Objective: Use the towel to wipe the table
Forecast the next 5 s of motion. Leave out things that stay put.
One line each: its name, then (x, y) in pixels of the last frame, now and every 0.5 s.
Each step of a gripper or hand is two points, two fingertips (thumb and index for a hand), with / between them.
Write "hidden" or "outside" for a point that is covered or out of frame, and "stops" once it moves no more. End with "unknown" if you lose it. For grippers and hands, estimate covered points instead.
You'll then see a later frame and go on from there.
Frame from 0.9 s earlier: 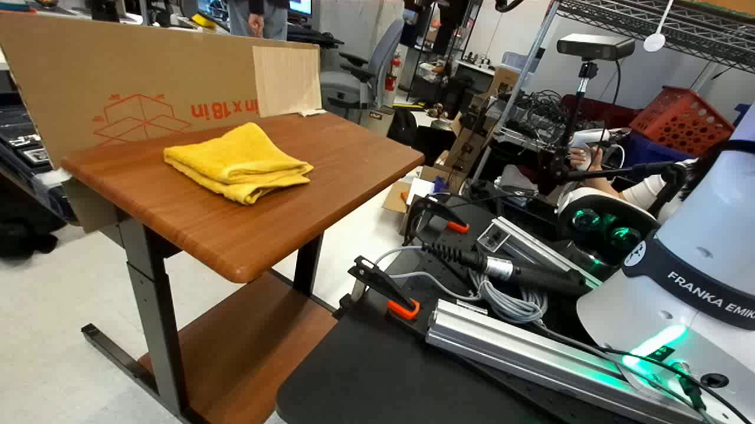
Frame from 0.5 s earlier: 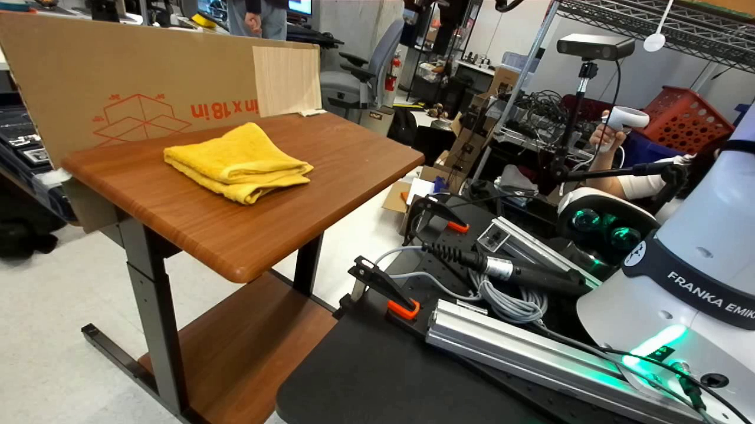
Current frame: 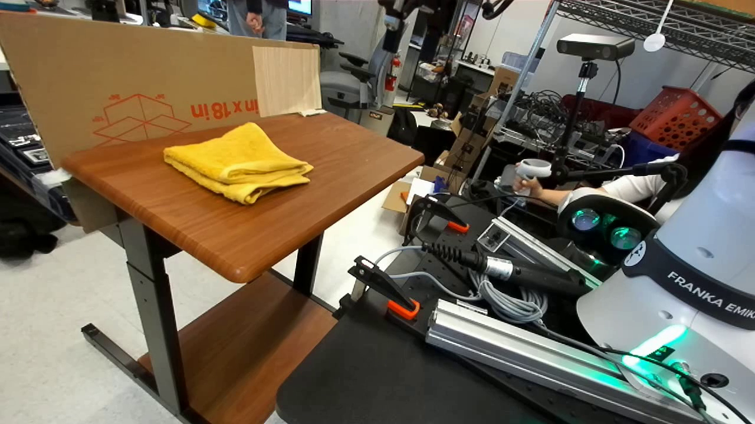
yellow towel: (238, 163) (238, 163) (238, 163) (238, 163) (245, 165) (266, 160) (297, 149) (328, 139) (330, 147) (317, 165) (304, 183)
hand on the left: (260, 28)/(255, 33) (261, 27)/(256, 32) outside outside outside outside outside (281, 31)/(274, 25) outside outside outside
hand on the right: (532, 177)/(517, 181) (589, 155)/(577, 163) (570, 167)/(558, 175) (546, 183)/(534, 190) (551, 199)/(542, 206) outside outside outside outside outside outside
gripper: (423, 63)/(389, 54) (370, 114)/(326, 108) (359, 114)/(313, 104) (270, 110)/(207, 94) (254, 162)/(197, 153) (264, 170)/(212, 164) (307, 147)/(268, 134) (341, 140)/(312, 125) (349, 137)/(324, 121) (341, 162)/(308, 148) (329, 189)/(283, 181)

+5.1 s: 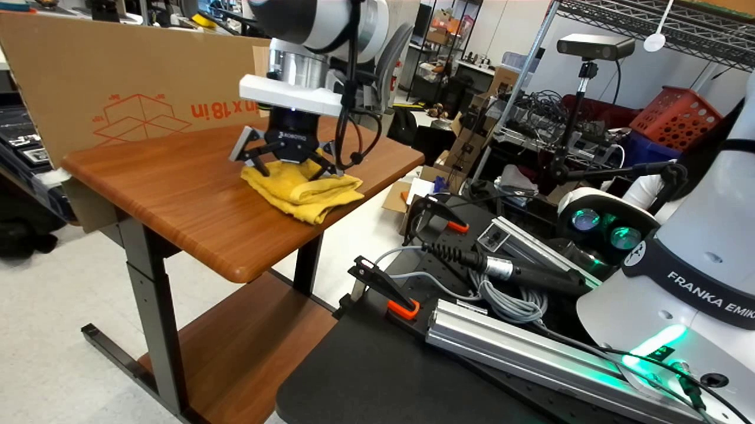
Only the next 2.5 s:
yellow towel: (301, 187) (279, 175) (257, 163) (251, 154) (276, 151) (300, 147)
hand on the right: outside outside outside (611, 180)/(598, 184) (609, 167)/(596, 173) (608, 155)/(595, 161)
gripper: (314, 197)/(262, 191) (236, 208)/(168, 199) (202, 174)/(141, 154) (289, 153)/(242, 144) (362, 132)/(324, 125) (384, 133)/(348, 125)

